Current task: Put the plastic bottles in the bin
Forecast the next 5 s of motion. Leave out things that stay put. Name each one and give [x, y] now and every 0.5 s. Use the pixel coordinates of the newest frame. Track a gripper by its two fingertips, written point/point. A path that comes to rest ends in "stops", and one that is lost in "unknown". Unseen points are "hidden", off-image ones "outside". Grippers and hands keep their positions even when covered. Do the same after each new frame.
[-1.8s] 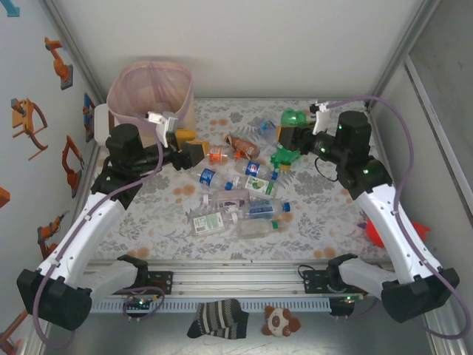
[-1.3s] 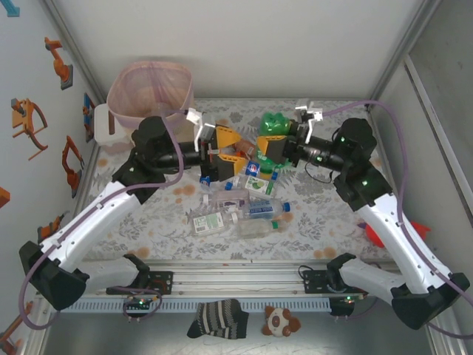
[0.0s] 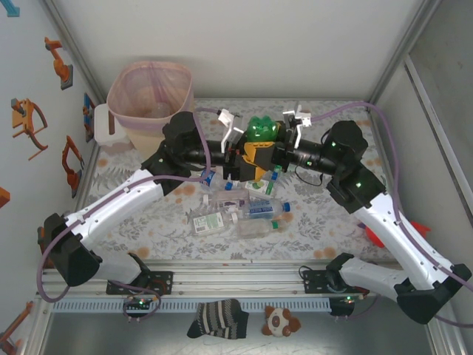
green bottle with yellow cap: [262, 141] [242, 131] [197, 102] [183, 95] [178, 95] [174, 95] hidden hidden [173, 111] stops
left gripper: [266, 169]/[262, 152] [255, 152]/[251, 141] [214, 118]/[208, 111] [199, 110]/[192, 103] [191, 108]/[183, 102] [183, 106]/[175, 100] [183, 103]/[171, 96] [185, 101]/[169, 90] [180, 96]/[165, 86] [180, 101]/[165, 91] [179, 102]/[164, 92]
right gripper: [244, 147]/[258, 135] [258, 150]/[273, 132] [265, 151]/[281, 133] [264, 149]/[280, 131] [261, 146]/[278, 128] [258, 143]/[275, 125] [259, 143]/[276, 126] [260, 145]/[276, 128] [259, 145]/[275, 128] [258, 145]/[275, 128] [262, 143]/[278, 128]

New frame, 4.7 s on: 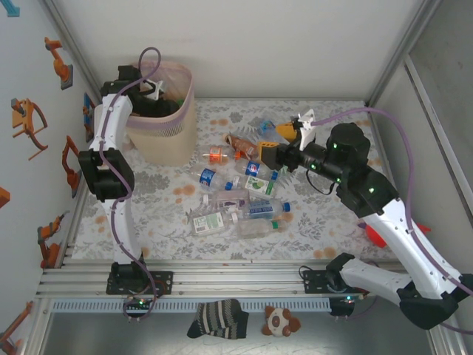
green bottle with yellow cap: [288, 155] [288, 155] [288, 155] [288, 155] [288, 155] [287, 154] [286, 154] [287, 156] [281, 143] [275, 128] [265, 123]
left gripper: [180, 106]/[166, 95] [178, 99]/[163, 90] [174, 100]/[159, 91] [169, 101]/[154, 94] [166, 102]/[150, 97] [165, 103]/[149, 98] [165, 103]/[149, 98] [165, 103]/[149, 98] [186, 108]/[172, 101] [211, 114]/[199, 104] [226, 124]/[217, 111]
right gripper: [258, 145]/[275, 128] [265, 141]/[281, 129] [276, 141]/[290, 136] [287, 142]/[300, 145] [287, 145]/[299, 154] [285, 147]/[296, 158] [285, 147]/[295, 158] [287, 149]/[294, 158] [278, 136]/[288, 139] [268, 121]/[280, 117] [256, 119]/[270, 109]

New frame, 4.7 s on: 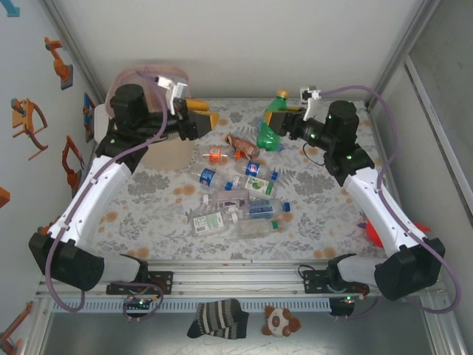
green bottle with yellow cap: [273, 123] [261, 123] [249, 123] [235, 117] [217, 104] [182, 84] [153, 73] [143, 94] hidden hidden [148, 112]
left gripper: [219, 116]/[208, 105] [230, 128]/[221, 114] [240, 141]/[235, 123] [241, 141]/[236, 123] [227, 124]/[221, 110] [197, 99]/[188, 91] [165, 88]/[152, 83] [154, 100]/[140, 95] [157, 115]/[143, 109] [160, 114]/[139, 108] [161, 108]/[137, 103]
right gripper: [265, 116]/[278, 110] [252, 120]/[266, 109] [240, 125]/[255, 108] [235, 129]/[250, 109] [243, 134]/[256, 112] [247, 138]/[259, 115] [245, 140]/[258, 118] stops

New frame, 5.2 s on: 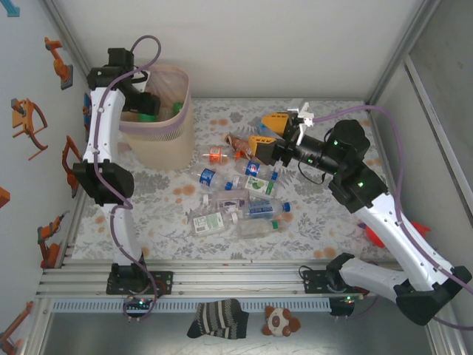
brown coffee bottle: [242, 146] [242, 146] [242, 146] [242, 146] [242, 146] [242, 146] [244, 145] [245, 144] [246, 144] [249, 136] [247, 123]
left gripper: [160, 104]/[137, 99] [160, 95]/[139, 90] [166, 103]/[147, 98] [173, 115]/[155, 111] [173, 124]/[156, 120] [173, 127]/[156, 123] [174, 128]/[157, 124] [174, 127]/[157, 122] [176, 125]/[159, 120] [181, 120]/[165, 115] [210, 116]/[197, 112]
right gripper: [248, 141]/[261, 120] [248, 143]/[261, 124] [246, 145]/[259, 129] [243, 148]/[256, 134] [235, 149]/[250, 136] [234, 153]/[249, 140] [237, 153]/[250, 143] [240, 152]/[251, 144] [241, 152]/[253, 144] [245, 147]/[257, 139] [244, 140]/[257, 132]

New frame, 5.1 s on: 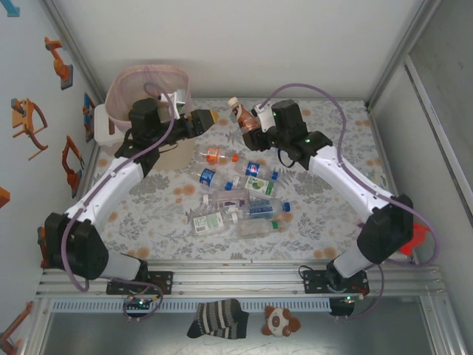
green bottle with yellow cap: hidden hidden hidden [148, 112] [148, 112] hidden [148, 112] [146, 112] [141, 114] [137, 116] [135, 117]
brown coffee bottle: [246, 121] [243, 123] [239, 126] [237, 127] [234, 127] [216, 117] [175, 99] [150, 101] [152, 107] [156, 114] [157, 118]
left gripper: [217, 115]/[204, 111] [224, 110]/[212, 108] [231, 104]/[220, 106] [235, 101]/[226, 104] [231, 100]/[222, 104] [211, 89]/[203, 93] [169, 74]/[161, 78] [149, 81]/[141, 84] [158, 96]/[151, 97] [171, 105]/[163, 104] [174, 104]/[164, 102]
right gripper: [244, 138]/[256, 131] [240, 140]/[254, 132] [237, 142]/[251, 134] [234, 143]/[249, 134] [235, 141]/[252, 129] [241, 137]/[260, 123] [246, 136]/[265, 124] stops

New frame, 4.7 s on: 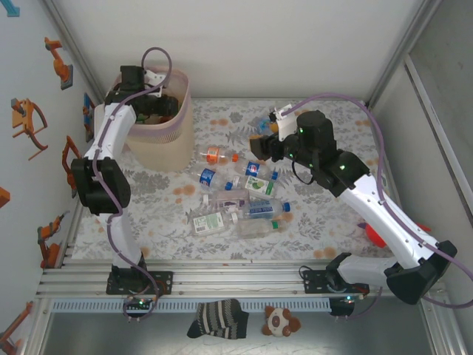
left gripper: [175, 107]/[167, 106] [174, 102]/[162, 99] [173, 97]/[158, 92] [174, 97]/[155, 91] [177, 119]/[162, 112] [179, 137]/[165, 130] [180, 148]/[165, 141] stops
right gripper: [249, 137]/[268, 125] [249, 137]/[268, 125] [250, 137]/[268, 125] [250, 136]/[268, 124] [247, 136]/[265, 124] [242, 136]/[259, 124] [246, 138]/[262, 127] [253, 143]/[269, 132] [256, 145]/[273, 133] [258, 142]/[275, 130] [263, 144]/[280, 132]

